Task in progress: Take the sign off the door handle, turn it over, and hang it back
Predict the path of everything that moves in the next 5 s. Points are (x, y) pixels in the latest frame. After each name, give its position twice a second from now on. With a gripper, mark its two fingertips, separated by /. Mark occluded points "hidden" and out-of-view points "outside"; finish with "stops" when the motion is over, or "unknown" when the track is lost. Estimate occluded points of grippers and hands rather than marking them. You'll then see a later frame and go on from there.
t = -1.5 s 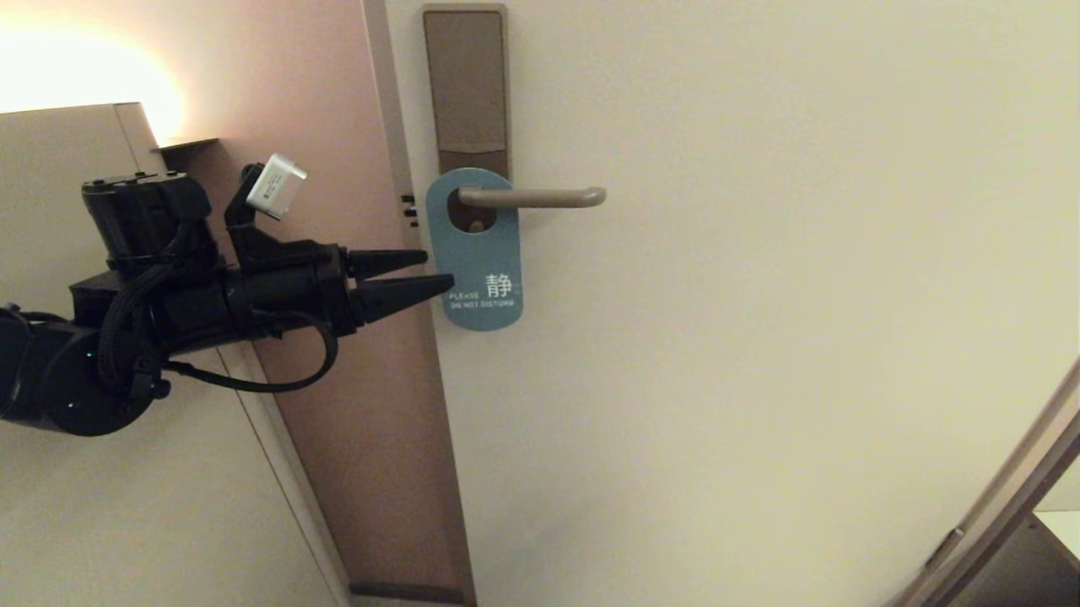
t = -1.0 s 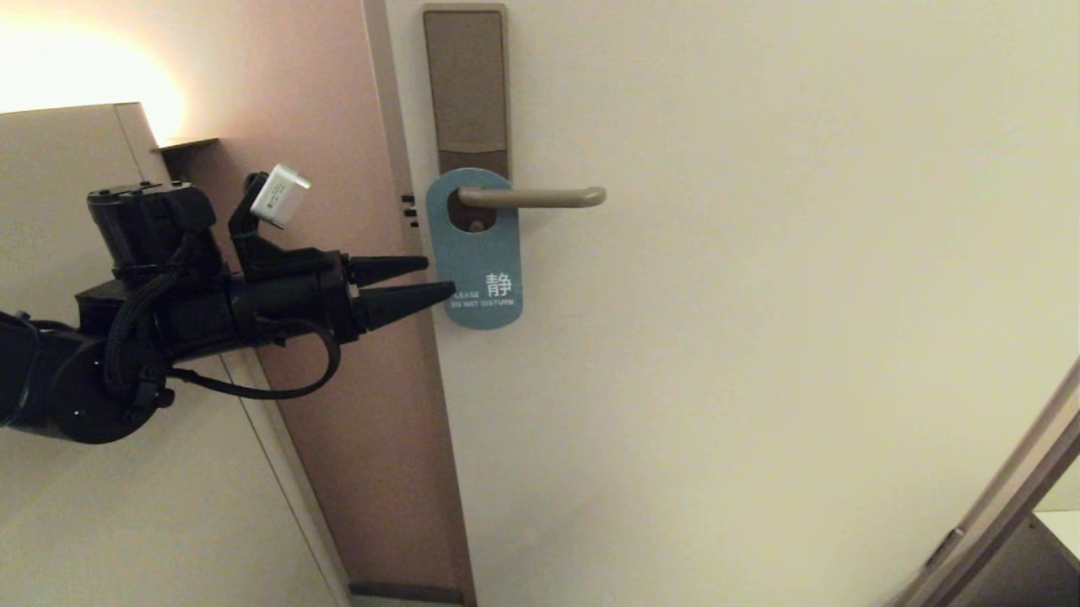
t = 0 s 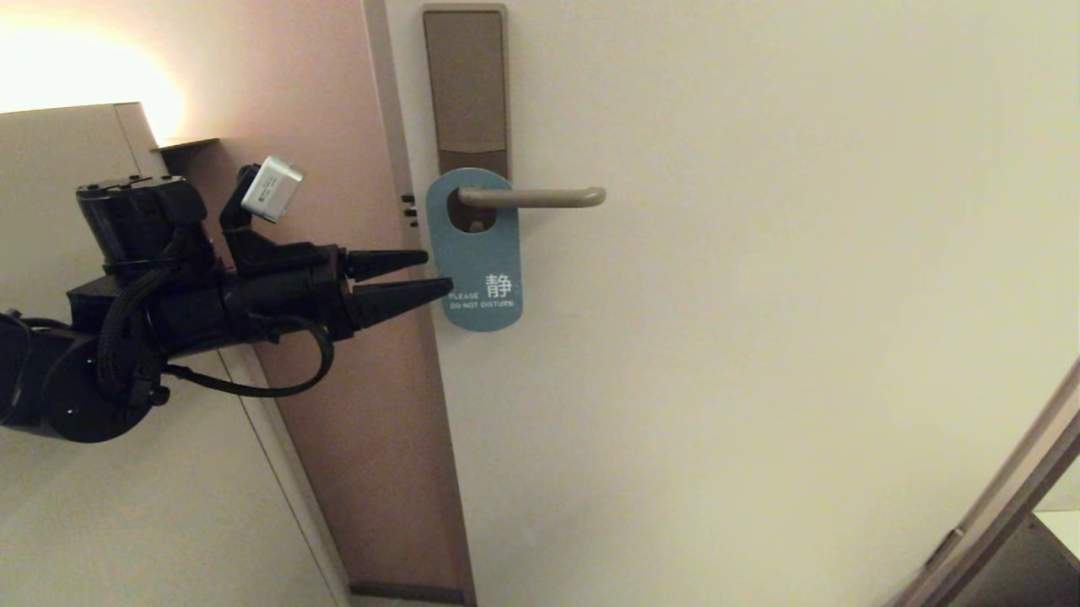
robot's left gripper: (422, 261)/(447, 290) (420, 256)/(445, 286) (421, 260)/(445, 292) (411, 254)/(437, 285) (421, 254)/(447, 284) (430, 249)/(456, 276) (444, 258)/(471, 286) (454, 265)/(481, 294) (466, 271)/(493, 300) (475, 269)/(502, 300) (483, 253)/(510, 281)

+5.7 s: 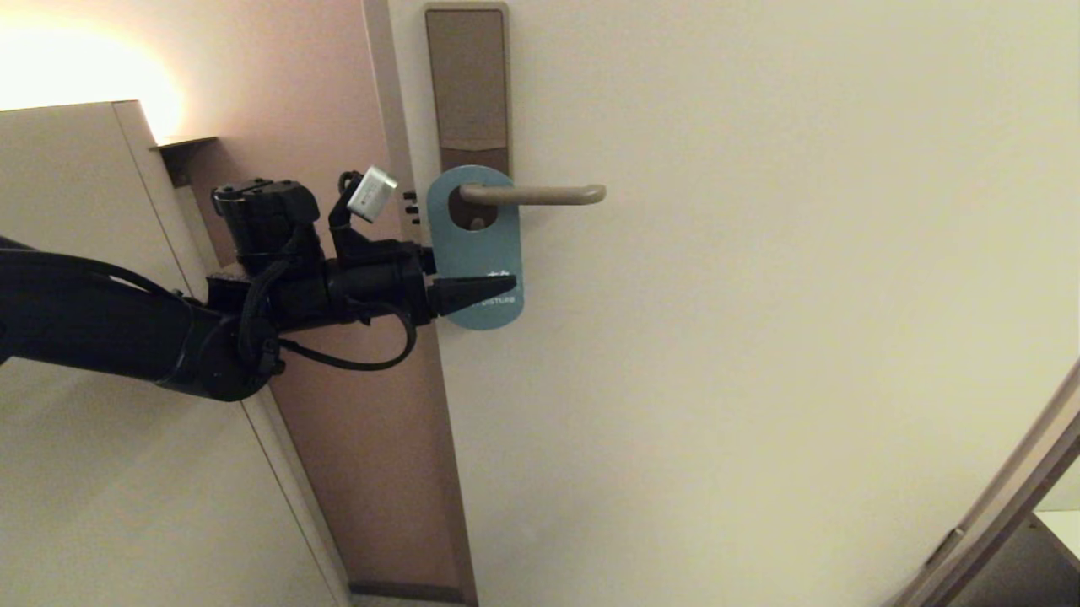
blue do-not-disturb sign: (478, 248) (478, 248) (479, 246) (491, 265) (472, 268) (469, 264) (474, 271) (492, 271) (504, 265) (514, 256) (523, 247)
robot's left gripper: (490, 252)/(516, 281) (501, 252)/(528, 283) (502, 251)/(527, 281) (506, 255)/(507, 256) (491, 263)/(492, 264) (484, 266)/(485, 267) (486, 275)/(488, 277) (505, 273)/(507, 274) (502, 272)/(504, 273) (507, 276)/(509, 277) (527, 255)/(529, 256)

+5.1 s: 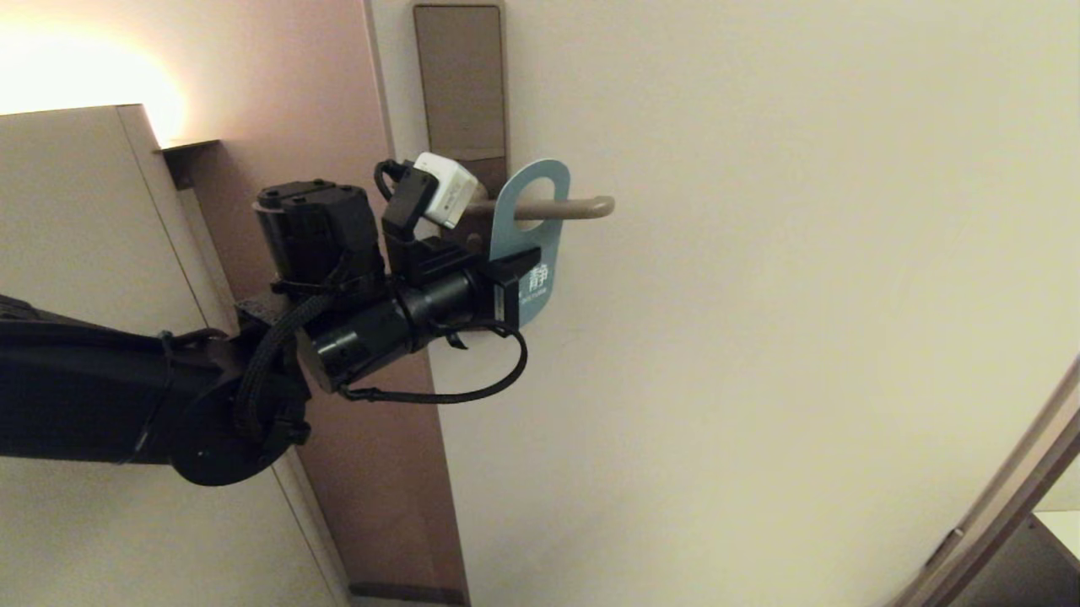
blue do-not-disturb sign: (525, 246) (547, 240) (561, 232) (569, 232) (575, 234) (593, 243) (616, 256) (627, 286) (657, 325) (640, 353) (640, 377)
robot's left gripper: (531, 254)/(533, 255) (552, 249)/(554, 250) (566, 244)/(569, 245) (576, 250)/(578, 251) (576, 251)/(578, 251) (586, 250)/(589, 251) (612, 264)/(615, 265) (626, 289)/(629, 290) (662, 343)/(665, 345) (658, 391)/(659, 394) (653, 399)/(654, 401)

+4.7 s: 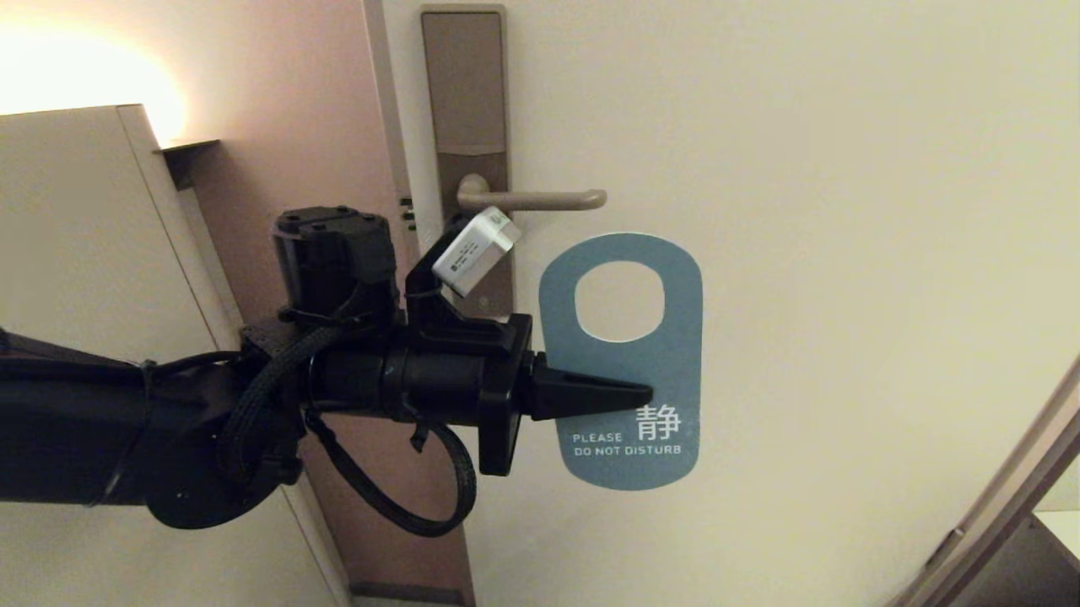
blue do-not-disturb sign: (623, 361) (653, 390) (656, 390) stops
robot's left gripper: (642, 394)/(643, 396) (669, 414)/(669, 416) stops

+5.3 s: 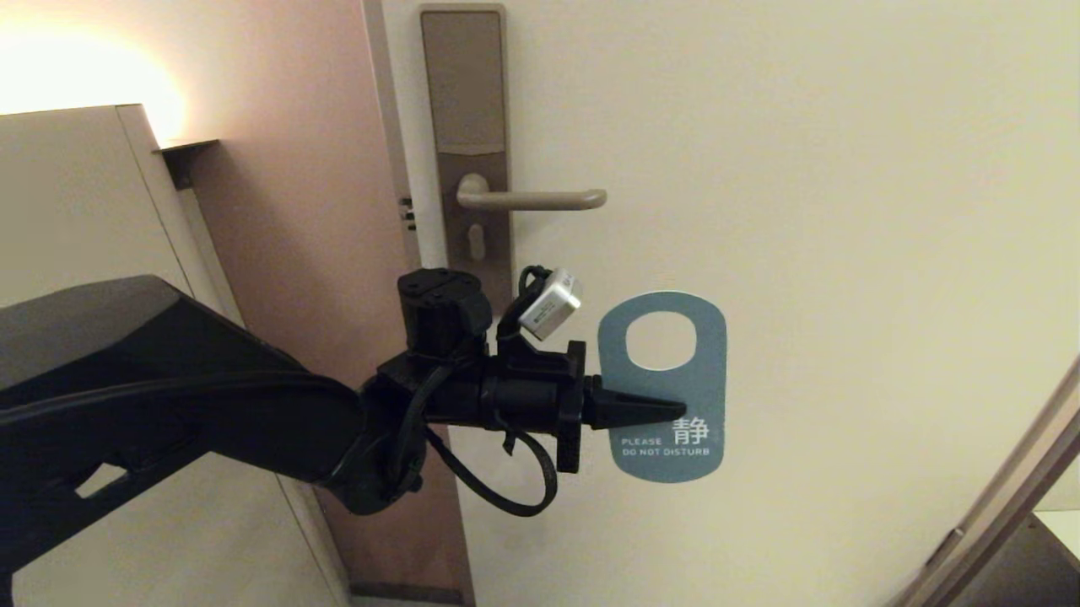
blue do-not-disturb sign: (663, 388) (668, 384) (673, 376) (682, 371) (693, 368) (699, 368) (701, 373) (703, 371) (706, 368) (712, 370) (718, 375)
robot's left gripper: (678, 409)/(679, 411) (682, 406)/(682, 408) (687, 399)/(688, 401) (707, 391)/(708, 393) (715, 391)/(715, 393) (715, 391)/(716, 393) (717, 397)/(718, 399) (719, 395)/(720, 397) (720, 392)/(721, 395) (731, 392)/(732, 395) (734, 399)/(735, 401)
robot's right gripper: outside (1006, 605)/(1007, 605) (940, 521)/(941, 520) (874, 487)/(875, 485) (837, 487)/(850, 451) (805, 488)/(822, 430) (754, 487)/(772, 417) (728, 481)/(743, 407) (709, 467)/(726, 394) (698, 474)/(714, 397) (700, 456)/(710, 410)

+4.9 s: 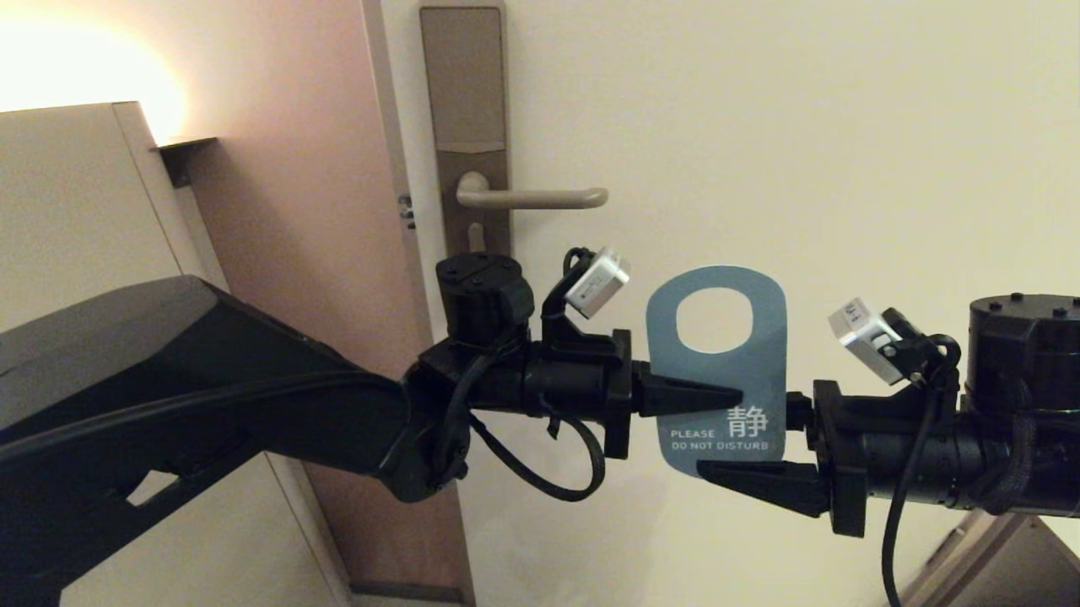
blue do-not-disturb sign: (717, 373) (721, 380) (723, 379) (732, 371) (737, 372) (742, 370) (751, 365) (761, 356) (766, 352) (773, 351) (780, 350)
robot's left gripper: (733, 397)/(734, 399) (735, 402)/(736, 404) (750, 415)/(755, 426) (732, 390)/(756, 445) (659, 365)/(681, 427) (609, 363)/(622, 414) (569, 412)/(570, 414) (436, 418)/(437, 419) (194, 430)/(196, 431) (70, 549)/(73, 549) outside
robot's right gripper: (699, 463)/(711, 404) (703, 432)/(703, 430) (702, 434)/(703, 432) (704, 433)/(705, 431) (708, 434)/(708, 432) (710, 435)/(710, 432) (718, 428)/(719, 426) (731, 412)/(732, 410) (734, 409)/(735, 408) (745, 401)/(746, 399) (749, 401)/(750, 399)

